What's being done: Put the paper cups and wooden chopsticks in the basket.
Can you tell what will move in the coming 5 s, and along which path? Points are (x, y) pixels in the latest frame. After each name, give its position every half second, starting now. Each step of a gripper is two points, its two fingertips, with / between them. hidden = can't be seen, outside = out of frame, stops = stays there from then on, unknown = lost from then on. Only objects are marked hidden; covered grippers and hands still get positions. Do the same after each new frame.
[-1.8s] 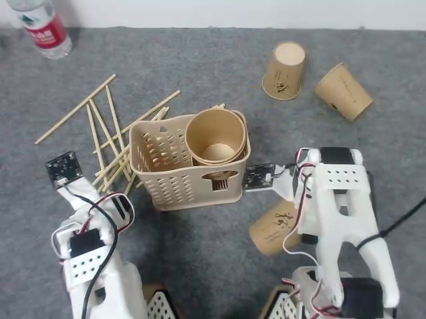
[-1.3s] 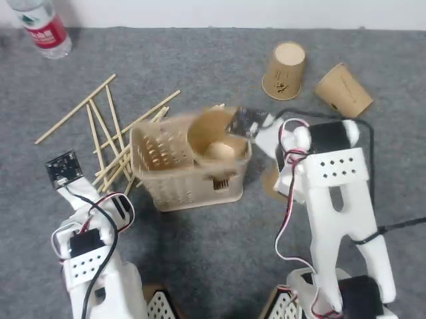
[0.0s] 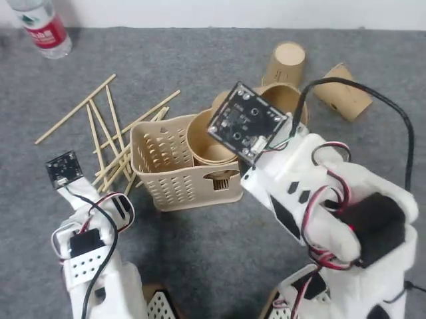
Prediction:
brown paper cup: (263, 110) (226, 132) (231, 124) (220, 135) (217, 138) (218, 139) (222, 140) (231, 138) (248, 134) (266, 130) (270, 129)
beige plastic basket: (191, 161) (191, 161) (191, 161) (191, 161) (191, 161) (192, 161) (194, 162) (203, 161) (220, 156) (238, 152) (242, 151)
stack of brown paper cups: (216, 143) (216, 143) (216, 143) (216, 143) (216, 143) (218, 144) (221, 145) (230, 143) (248, 139) (265, 135) (269, 134)
right gripper: (266, 120)/(274, 114) (225, 133)/(233, 128) (219, 117)/(230, 110) (206, 103)/(230, 81) (227, 103)/(251, 85) (240, 115)/(262, 105) (236, 131)/(255, 124) (253, 127)/(265, 121) (278, 112)/(293, 107) (303, 97)/(321, 93) (345, 138)/(357, 136)

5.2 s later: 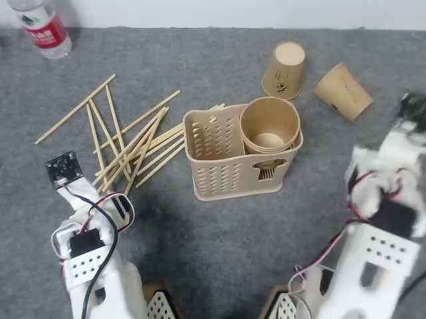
left gripper: (106, 199)/(114, 198) (106, 199)/(114, 198) (103, 201)/(111, 200) (100, 203)/(108, 201) (99, 205)/(106, 202) (99, 205)/(106, 202) (99, 205)/(106, 202) (84, 185)/(93, 181) (101, 171)/(120, 172) (110, 159)/(134, 163) (120, 148)/(148, 155)
right gripper: (363, 163)/(373, 163) (328, 175)/(335, 175) (325, 175)/(333, 174) (322, 174)/(330, 173) (320, 174)/(328, 173) (318, 175)/(326, 174) stops

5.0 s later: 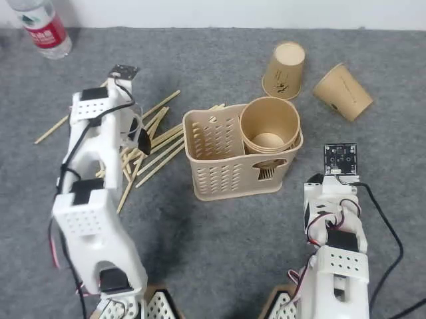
wooden chopstick: (136, 149) (136, 149) (135, 148) (135, 148) (135, 148) (133, 138) (132, 114) (132, 87) (158, 58) (205, 65) (215, 101)
wooden chopstick: (111, 140) (112, 140) (113, 140) (112, 140) (110, 142) (102, 144) (100, 144) hidden hidden (100, 144) (100, 144)
wooden chopstick: (140, 163) (139, 162) (138, 162) (137, 161) (136, 159) (131, 150) (122, 143) (132, 196) (182, 189) stops
wooden chopstick: (128, 147) (130, 147) (131, 147) (132, 147) (132, 147) (131, 139) (129, 126) (142, 150) (144, 166) stops
left gripper: (120, 148)/(148, 155) (124, 145)/(148, 151) (127, 146)/(146, 152) (131, 147)/(143, 154) (134, 150)/(141, 156) (132, 141)/(138, 146) (128, 125)/(135, 128) (128, 104)/(137, 106) (152, 65)/(163, 66) (197, 78)/(207, 80) (204, 99)/(222, 103)

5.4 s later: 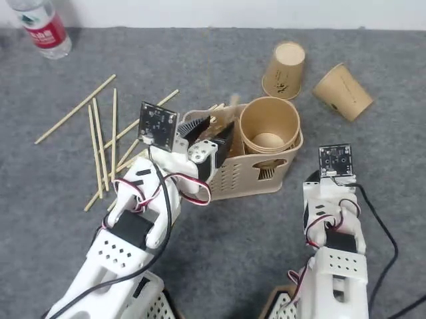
wooden chopstick: (75, 109) (75, 109) (75, 109) (75, 109) (75, 109) (75, 109) (75, 114) (75, 121) (76, 128) (78, 131) (80, 129)
wooden chopstick: (95, 151) hidden (95, 151) (95, 151) (95, 151) (94, 151) (94, 152) (95, 155) (96, 158) (96, 160) (98, 160)
wooden chopstick: (100, 144) hidden (100, 144) (100, 144) (100, 144) (100, 144) (99, 146) (100, 149) (100, 153) (101, 155) (104, 154)
left gripper: (210, 116)/(234, 121) (128, 108)/(155, 108) (54, 111)/(82, 110) (39, 121)/(64, 125) (44, 122)/(66, 128) (51, 121)/(68, 128) (54, 124)/(68, 132) (56, 129)/(68, 136) (58, 134)/(67, 141) (63, 137)/(69, 142) (65, 136)/(70, 141)

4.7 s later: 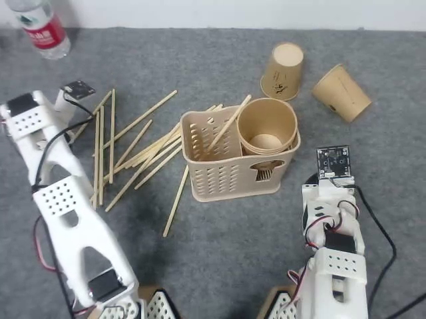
wooden chopstick: (80, 132) (81, 128) (108, 105) (150, 70) (200, 60) (205, 66) (219, 101) (229, 134) stops
wooden chopstick: (97, 160) (99, 160) (89, 162) hidden (87, 162) stops
left gripper: (65, 138)/(71, 142) (65, 136)/(70, 140) (81, 129)/(87, 134) (125, 113)/(134, 115) (186, 96)/(193, 98) (202, 109)/(210, 111) (202, 120)/(216, 126) (168, 137)/(191, 141) (88, 189)/(107, 189) (78, 195)/(99, 193) (87, 189)/(111, 187)

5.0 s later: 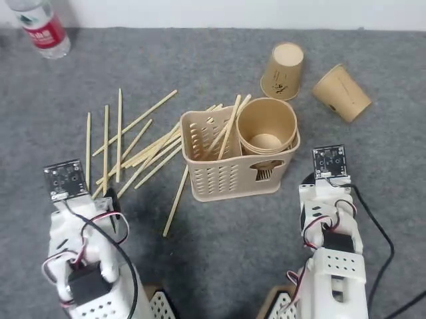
wooden chopstick: (87, 162) (87, 162) (87, 162) (87, 162) (78, 161) (84, 160) (63, 155) (73, 129) (145, 81) (200, 64) (214, 90)
wooden chopstick: (105, 154) (105, 154) (105, 154) (105, 154) (95, 152) (98, 152) (100, 152) stops
wooden chopstick: (119, 136) (119, 136) (119, 136) (119, 136) (102, 134) (107, 134) stops
left gripper: (87, 189)/(111, 187) (81, 178)/(108, 177) (76, 167)/(105, 167) (70, 157)/(100, 158) (72, 152)/(91, 152) (80, 149)/(87, 151) (62, 142)/(69, 144) (71, 122)/(80, 123) (142, 74)/(152, 75) (197, 46)/(206, 47) (211, 77)/(219, 79)

